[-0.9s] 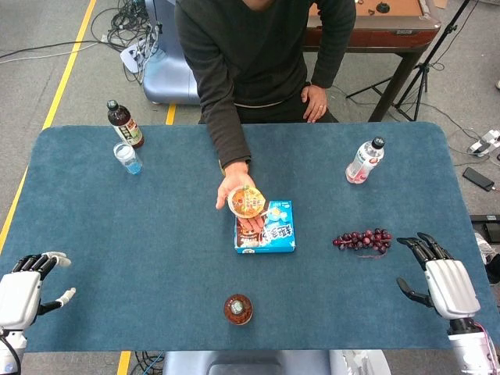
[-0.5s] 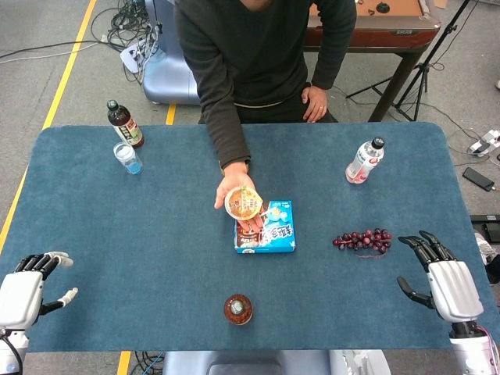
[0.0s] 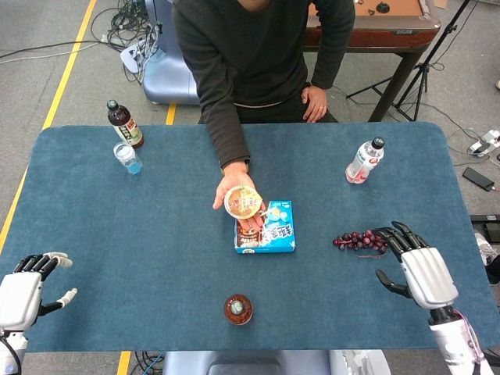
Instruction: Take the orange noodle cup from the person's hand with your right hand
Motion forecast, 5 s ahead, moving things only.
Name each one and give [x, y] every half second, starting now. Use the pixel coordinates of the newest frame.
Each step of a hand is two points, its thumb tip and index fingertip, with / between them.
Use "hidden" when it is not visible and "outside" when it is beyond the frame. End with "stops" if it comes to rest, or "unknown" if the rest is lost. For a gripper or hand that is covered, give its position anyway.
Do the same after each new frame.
orange noodle cup: [243, 202] [244, 202] [243, 202] [242, 203] [240, 203] [243, 200] [274, 200] [307, 204] [313, 210] [312, 217] [309, 222]
left robot hand: [76, 290]/[71, 263] [73, 292]/[68, 266] [69, 294]/[64, 267] [66, 295]/[61, 269] [64, 297]/[59, 270] [64, 296]/[59, 271] [65, 296]/[60, 270] [67, 297]/[62, 270] stops
right robot hand: [377, 270]/[372, 230] [320, 249]/[305, 202] [270, 236]/[251, 190] [243, 226]/[225, 181] [237, 223]/[222, 187] [237, 217]/[225, 188] [267, 215]/[257, 186] [299, 219]/[291, 190] [306, 225]/[298, 198] [309, 225]/[300, 196] [310, 222]/[301, 187]

